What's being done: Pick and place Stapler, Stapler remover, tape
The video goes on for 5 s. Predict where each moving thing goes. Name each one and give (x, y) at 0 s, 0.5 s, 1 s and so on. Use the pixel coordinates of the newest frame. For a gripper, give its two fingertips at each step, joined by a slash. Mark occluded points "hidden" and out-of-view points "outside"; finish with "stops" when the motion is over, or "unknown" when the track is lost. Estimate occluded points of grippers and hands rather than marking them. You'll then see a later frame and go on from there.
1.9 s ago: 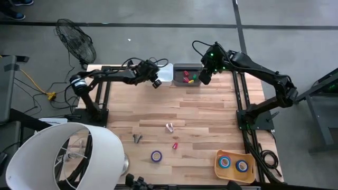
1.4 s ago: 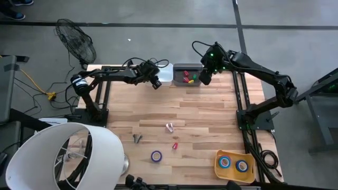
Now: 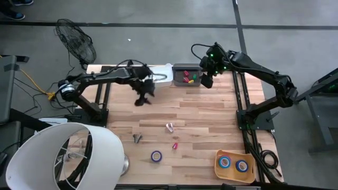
robot's left gripper: (155, 96)/(152, 103) (144, 114)/(138, 120) (142, 122)/(134, 127) (141, 129)/(131, 132) (145, 133)/(132, 133) (145, 135)/(133, 135) (145, 138)/(133, 138) (145, 138)/(133, 138) (143, 137)/(136, 137) (143, 137)/(138, 138) (146, 133)/(141, 135)

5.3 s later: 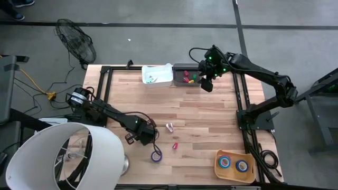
robot's left gripper: (148, 131)/(143, 134) (152, 127)/(148, 131) (159, 100)/(159, 105) (160, 76)/(162, 81) (155, 70)/(158, 74) (153, 73)/(157, 76) (153, 72)/(158, 77) (154, 72)/(160, 78) (169, 87)/(166, 96) (172, 103)/(165, 111) (174, 109)/(166, 117)
robot's right gripper: (198, 83)/(199, 76) (198, 83)/(199, 76) (198, 83)/(199, 76) (198, 83)/(199, 76) (199, 82)/(201, 76) (200, 80)/(203, 75) (200, 80)/(203, 75) (200, 80)/(203, 75) (205, 85)/(207, 79) (206, 86)/(208, 80) (211, 89)/(212, 83)

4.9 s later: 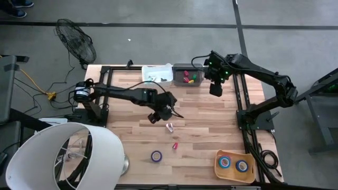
robot's left gripper: (174, 109)/(166, 117) (174, 119)/(165, 124) (174, 120)/(164, 125) (174, 123)/(165, 127) (175, 124)/(166, 128) (175, 124)/(165, 129) (173, 127)/(166, 130) (171, 128)/(168, 130) (172, 119)/(169, 121) (166, 96)/(165, 99) (160, 86)/(160, 89)

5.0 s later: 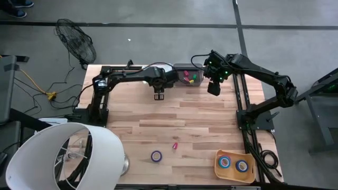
robot's left gripper: (160, 86)/(160, 89) (156, 75)/(156, 78) (151, 70)/(153, 73) (153, 72)/(155, 74) (154, 72)/(156, 76) (154, 72)/(157, 79) (153, 71)/(155, 77) (153, 73)/(155, 79) (152, 75)/(155, 82) stops
robot's right gripper: (209, 88)/(210, 81) (206, 86)/(208, 79) (203, 83)/(205, 77) (203, 79)/(206, 74) (204, 78)/(207, 72) (204, 78)/(207, 72) (199, 81)/(199, 74) (191, 89)/(190, 82) (186, 108)/(182, 101) (184, 130)/(178, 125) (178, 143)/(172, 139)

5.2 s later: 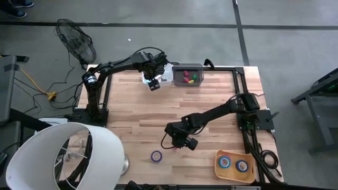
small magenta stapler: (175, 146) hidden hidden hidden hidden hidden hidden (187, 60) hidden hidden (180, 73)
robot's right gripper: (179, 145)/(173, 141) (179, 148)/(173, 144) (178, 148)/(173, 145) (177, 147)/(175, 146) (178, 134)/(177, 133) (181, 108)/(181, 107) (188, 80)/(188, 78) (185, 62)/(186, 61) (184, 67)/(186, 66) stops

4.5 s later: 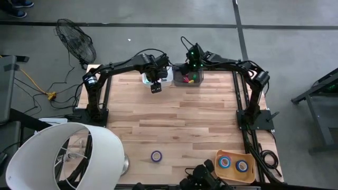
robot's left gripper: (156, 80)/(158, 88) (156, 80)/(158, 88) (155, 81)/(157, 88) (148, 84)/(150, 91) (143, 93)/(146, 100) (145, 115)/(148, 122) (149, 134)/(154, 141) (150, 146)/(154, 153) (152, 148)/(156, 156) (153, 150)/(157, 157) (152, 150)/(154, 152)
robot's right gripper: (184, 67)/(186, 66) (182, 68)/(187, 66) (185, 65)/(190, 62) (192, 65)/(196, 61) (203, 63)/(207, 58) (206, 64)/(209, 59) (205, 68)/(208, 63) (207, 70)/(210, 65) stops

